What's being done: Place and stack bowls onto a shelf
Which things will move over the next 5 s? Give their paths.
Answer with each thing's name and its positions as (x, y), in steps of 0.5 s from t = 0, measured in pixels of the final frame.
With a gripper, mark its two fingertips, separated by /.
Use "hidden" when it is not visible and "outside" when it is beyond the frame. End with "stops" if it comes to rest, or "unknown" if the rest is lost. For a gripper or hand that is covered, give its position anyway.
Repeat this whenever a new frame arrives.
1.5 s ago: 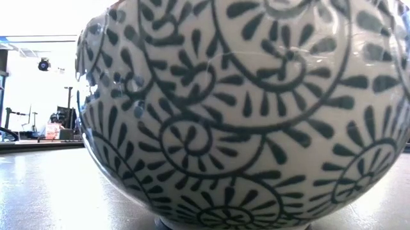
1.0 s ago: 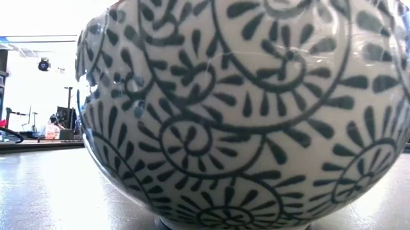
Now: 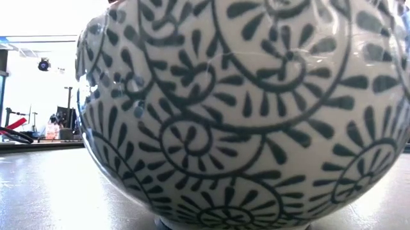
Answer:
green patterned ceramic bowl: (247, 105) (247, 105) (247, 105) (233, 68) (220, 31) (201, 4) (182, 10) (173, 24) (171, 39) (170, 46) (169, 50)
left gripper: outside outside (125, 54)/(151, 22) (140, 37)/(159, 15) (156, 19)/(167, 7) (166, 6)/(171, 1) (162, 10)/(166, 6) (160, 24)/(163, 20) (158, 37)/(162, 34) (156, 44)/(159, 42) (155, 47)/(159, 44)
right gripper: outside outside outside outside outside outside (367, 24)/(372, 24) (346, 21)/(350, 22) stops

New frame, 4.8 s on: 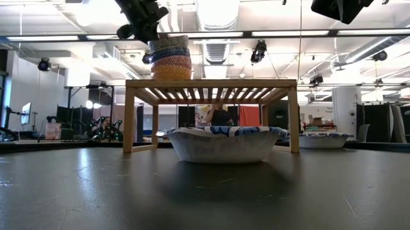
blue and white paper bowl: (322, 141) (322, 141) (322, 141) (322, 141) (322, 141) (322, 141) (322, 141) (322, 141) (322, 141) (322, 141) (302, 106)
left gripper: (154, 46)/(158, 43) (155, 47)/(161, 44) (156, 49)/(163, 45) (156, 37)/(163, 33) (147, 21)/(153, 15) outside outside outside outside outside outside
right gripper: (344, 24)/(348, 24) (344, 24)/(348, 24) (344, 24)/(348, 24) (344, 25)/(348, 26) (329, 34)/(333, 35) (326, 60)/(331, 60) (336, 94)/(343, 94) (331, 118)/(340, 117) (324, 135)/(332, 132) (321, 145)/(328, 139) (301, 106)/(307, 102)

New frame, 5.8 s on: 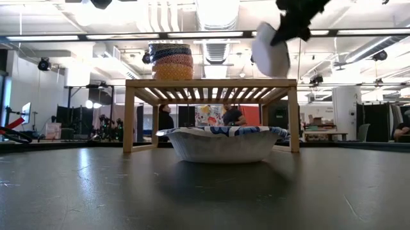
blue and white paper bowl: (271, 51) (259, 57) (250, 64) (247, 71) stops
left gripper: outside outside outside outside (128, 27)/(127, 8) outside outside outside outside outside (137, 50)/(140, 45)
right gripper: (270, 45)/(274, 42) (262, 56)/(265, 54) (255, 59)/(260, 59) (251, 46)/(260, 47) (252, 29)/(258, 26) (259, 22)/(263, 10) (262, 19)/(265, 4) (262, 19)/(265, 4) (262, 19)/(265, 4) (256, 28)/(255, 12) (251, 36)/(245, 21)

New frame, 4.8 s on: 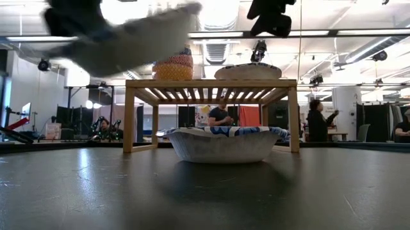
blue and white paper bowl: (126, 42) (199, 66) (227, 55) (235, 53) (243, 46) (254, 54) (246, 40) (247, 53) (247, 57) (247, 60) (250, 61)
left gripper: (113, 42)/(117, 36) (172, 62)/(176, 58) (195, 54)/(199, 50) (200, 48)/(204, 44) (209, 32)/(214, 28) (204, 16)/(215, 9) (201, 12)/(210, 2) (189, 9)/(199, 1) (186, 12)/(196, 5) stops
right gripper: (251, 34)/(248, 18) (250, 38)/(242, 26) (251, 38)/(238, 31) (246, 42)/(239, 39) (245, 45)/(242, 42) (256, 51)/(252, 50) (259, 36)/(257, 34) (262, 50)/(259, 49) (260, 55)/(258, 53) (259, 58)/(257, 56) (262, 59)/(260, 58)

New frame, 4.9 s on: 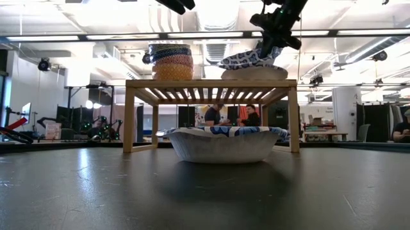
blue and white paper bowl: (254, 72) (256, 73) (258, 72) (258, 72) (258, 72) (258, 72) (245, 71) stops
blue and white paper bowl: (249, 61) (251, 61) (252, 64) (256, 68) (257, 69) (258, 70) (245, 69) stops
left gripper: (184, 13)/(194, 8) (183, 12)/(194, 6) (182, 12)/(193, 5) (181, 10)/(192, 4) (180, 9)/(190, 2) (178, 5)/(186, 0) stops
right gripper: (262, 59)/(259, 57) (263, 59)/(261, 58) (264, 59)/(261, 59) (267, 51)/(256, 54) (289, 60)/(280, 62) (302, 80)/(295, 80) (285, 80)/(279, 80) (284, 80)/(278, 79) outside outside outside

